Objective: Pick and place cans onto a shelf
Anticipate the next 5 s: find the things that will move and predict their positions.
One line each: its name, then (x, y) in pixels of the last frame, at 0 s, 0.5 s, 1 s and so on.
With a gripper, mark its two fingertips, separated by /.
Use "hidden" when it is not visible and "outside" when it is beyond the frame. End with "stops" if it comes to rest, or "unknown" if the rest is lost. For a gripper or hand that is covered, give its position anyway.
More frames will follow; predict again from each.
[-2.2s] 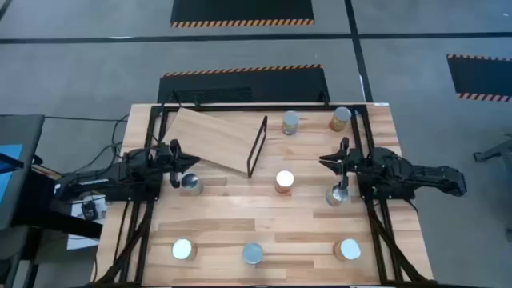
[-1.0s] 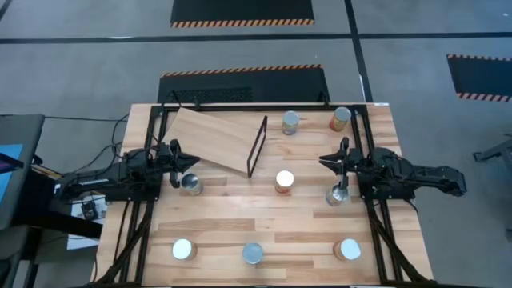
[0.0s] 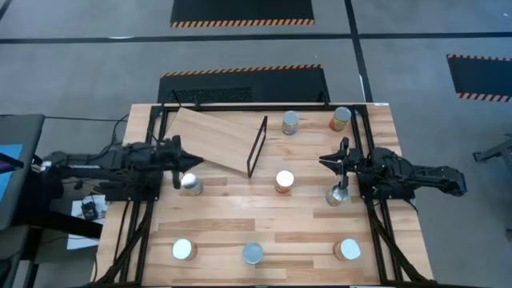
orange-labelled can: (284, 182) (284, 182) (284, 182) (284, 182) (284, 182) (284, 182) (284, 182) (283, 181) (283, 179) (285, 167) (250, 128)
robot's left gripper: (205, 160)/(205, 160) (217, 171)/(217, 171) (241, 189)/(241, 189) (273, 196)/(273, 197) (283, 187)/(282, 194) (283, 180)/(282, 187) (281, 180)/(280, 187) (280, 183)/(279, 186) (281, 185)/(281, 185) (290, 177)/(290, 177) (249, 130)/(249, 130)

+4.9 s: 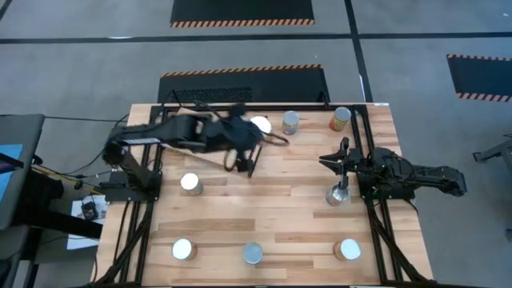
orange-labelled can: (259, 129) (215, 126) (195, 121) (194, 113) (194, 113) (192, 112) stops
robot's left gripper: (260, 137)/(260, 137) (216, 128)/(216, 128) (195, 119)/(195, 119) (197, 115)/(197, 115) (197, 114)/(197, 114) (196, 113)/(196, 113) (191, 112)/(192, 113) (189, 108)/(191, 112) (199, 116)/(199, 119) (210, 150)/(210, 150) (209, 157)/(209, 158)

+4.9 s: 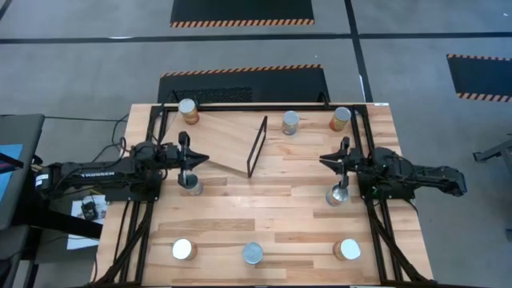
pale-labelled silver can: (290, 122) (290, 122) (290, 122) (290, 122) (290, 122) (290, 122) (292, 116) (259, 97) (224, 109) (217, 116) (214, 122)
robot's left gripper: (209, 157)/(209, 158) (209, 155)/(209, 155) (209, 153)/(209, 153) (208, 149)/(208, 149) (208, 147)/(208, 148) (208, 148)/(208, 148) (208, 145)/(208, 146) (208, 146)/(208, 147) stops
robot's right gripper: (319, 161)/(320, 156) (326, 148)/(327, 144) (316, 144)/(316, 144) (298, 130)/(298, 130) (285, 124)/(288, 120) (283, 124)/(287, 119) (286, 117)/(286, 117) (262, 93)/(262, 93) (214, 109)/(214, 109) (211, 119)/(211, 119) (213, 122)/(213, 122)

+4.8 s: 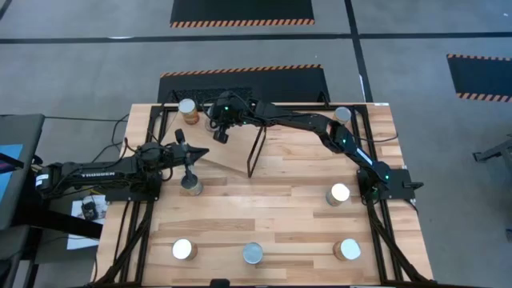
robot's left gripper: (209, 150)/(209, 150) (209, 149)/(209, 149) (209, 149)/(209, 149) (209, 149)/(209, 149) (209, 148)/(209, 149) (211, 136)/(211, 136) (218, 127)/(218, 127) (209, 123)/(209, 123) (214, 109)/(214, 109) (213, 115)/(213, 115) (208, 115)/(208, 115)
robot's right gripper: (212, 120)/(213, 120) (212, 124)/(212, 122) (210, 122)/(211, 118) (239, 114)/(239, 114) (221, 118)/(221, 118) (271, 120)/(271, 120) (282, 137)/(282, 136) stops

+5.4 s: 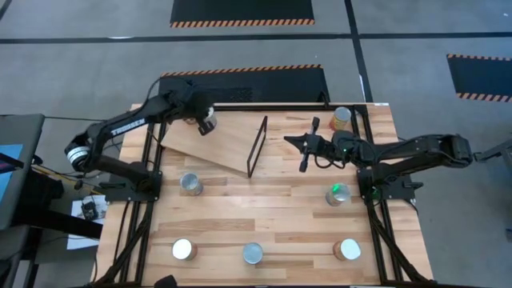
red and yellow can: (340, 119) (340, 119) (340, 119) (335, 118) (310, 111) (285, 105) (262, 105) (242, 116) (230, 123) (232, 125) (234, 126)
robot's left gripper: (209, 111)/(209, 111) (223, 128)/(223, 128) (224, 139)/(224, 139) (224, 139)/(224, 139) (225, 140)/(225, 140) (224, 139)/(224, 139) (224, 138)/(224, 138) (212, 136)/(212, 136) stops
robot's right gripper: (285, 137)/(285, 137) (314, 130)/(315, 130) (339, 118)/(343, 117) (331, 119)/(340, 114) (334, 120)/(337, 118) (310, 114)/(310, 114) (251, 106)/(251, 106) (234, 124)/(234, 124) (233, 127)/(233, 127) (233, 128)/(233, 126) (233, 126)/(233, 122)

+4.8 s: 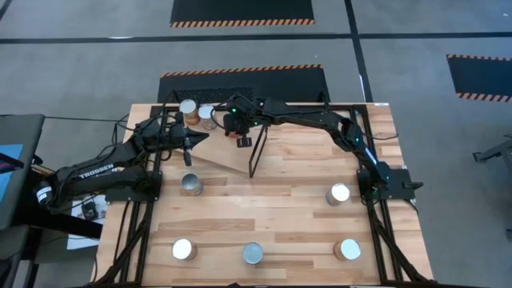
robot's left gripper: (209, 135)/(209, 135) (209, 135)/(209, 135) (208, 134)/(208, 134) (216, 130)/(216, 130) (236, 120)/(236, 120) (237, 121)/(237, 121) (233, 120)/(233, 120) (229, 117)/(229, 117) (228, 116)/(228, 116) (226, 114)/(226, 114) (230, 116)/(230, 116)
robot's right gripper: (231, 129)/(231, 124) (238, 126)/(238, 125) (239, 121)/(239, 121) (252, 118)/(252, 118) (277, 128)/(277, 128) (282, 133)/(283, 133) (282, 133)/(282, 133) (282, 133)/(282, 133) (282, 133)/(282, 133) (282, 133)/(282, 133) (284, 138)/(285, 138)

